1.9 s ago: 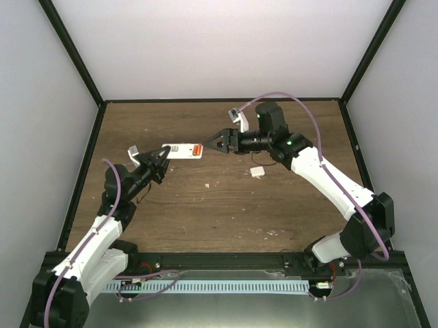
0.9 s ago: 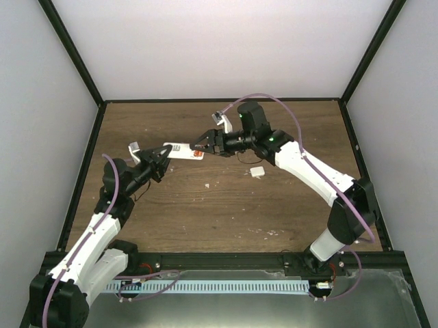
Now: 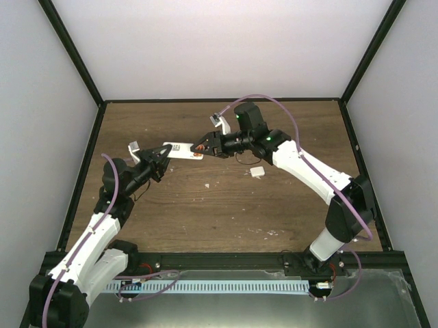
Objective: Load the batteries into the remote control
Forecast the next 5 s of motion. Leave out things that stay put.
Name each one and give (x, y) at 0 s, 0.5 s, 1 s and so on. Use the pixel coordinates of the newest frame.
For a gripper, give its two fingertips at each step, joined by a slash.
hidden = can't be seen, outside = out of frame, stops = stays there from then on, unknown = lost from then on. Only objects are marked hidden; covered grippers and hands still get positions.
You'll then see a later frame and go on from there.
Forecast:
white remote control: (183, 151) (183, 151) (184, 150) (183, 148) (181, 146) (181, 146) (183, 153) (194, 170) (204, 177) (210, 177) (211, 176)
robot's left gripper: (173, 149)/(173, 147) (174, 150)/(173, 147) (174, 149)/(173, 146) (173, 147)/(172, 144) (171, 144)/(170, 141) (171, 143)/(170, 141) (172, 149)/(172, 147) (186, 162)/(187, 161) (196, 170)/(197, 169) (202, 170)/(203, 169) (204, 168)/(205, 167)
robot's right gripper: (192, 149)/(200, 152) (192, 150)/(200, 152) (192, 151)/(200, 152) (192, 149)/(198, 150) (191, 145)/(196, 146) (195, 144)/(202, 146) (229, 131)/(242, 132) (253, 158)/(271, 156) (253, 168)/(272, 165) (252, 173)/(270, 170) (254, 173)/(268, 169)

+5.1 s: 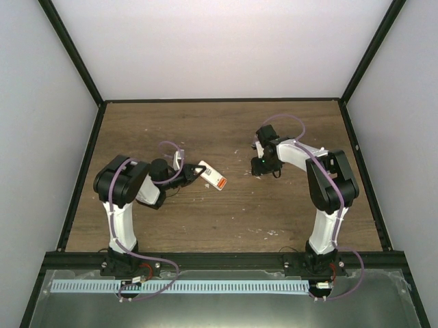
robot's right gripper: (255, 172)/(266, 169) (246, 170)/(255, 166) (228, 180)/(234, 174) (225, 186)/(231, 179) (226, 190)/(233, 183) (226, 190)/(232, 182) (226, 189)/(232, 181) (224, 184)/(230, 176) (225, 187)/(231, 179) stops

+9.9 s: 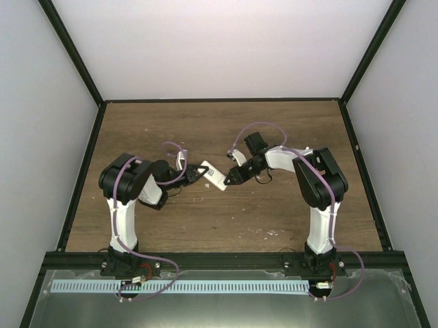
white remote control: (214, 176) (213, 175) (219, 178) (222, 174) (223, 180) (224, 183) (224, 182) (224, 182) (232, 178) (235, 172) (219, 185)
small white battery cover: (222, 185) (222, 185) (227, 188) (231, 185) (231, 193) (232, 196) (232, 195) (231, 195) (238, 191) hidden hidden
robot's left gripper: (207, 169)/(208, 168) (207, 168)/(208, 168) (213, 174)/(214, 173) (215, 166)/(215, 166) (219, 171)/(219, 171) (219, 171)/(219, 172) (219, 171)/(219, 171) (220, 170)/(219, 173) (188, 151)/(198, 156) (166, 150)/(184, 151) (159, 154)/(179, 154)
robot's right gripper: (226, 182)/(230, 180) (225, 181)/(229, 179) (223, 167)/(231, 162) (233, 163)/(243, 155) (230, 178)/(236, 170) (227, 188)/(230, 183) (224, 187)/(225, 185) (224, 188)/(224, 187) (235, 183)/(237, 181) (232, 178)/(234, 176) (223, 185)/(225, 183)

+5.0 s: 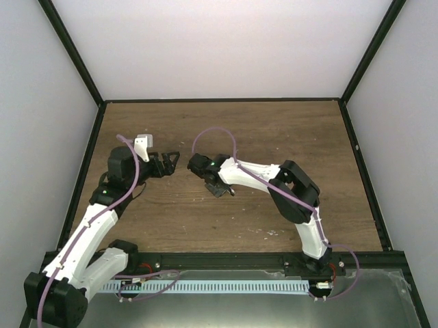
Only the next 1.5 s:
robot's left gripper: (159, 154)/(179, 154) (158, 156)/(178, 155) (151, 145)/(173, 144) (145, 140)/(168, 135)
robot's right gripper: (223, 185)/(225, 183) (216, 194)/(224, 186) (213, 173)/(237, 160) (262, 157)/(286, 158)

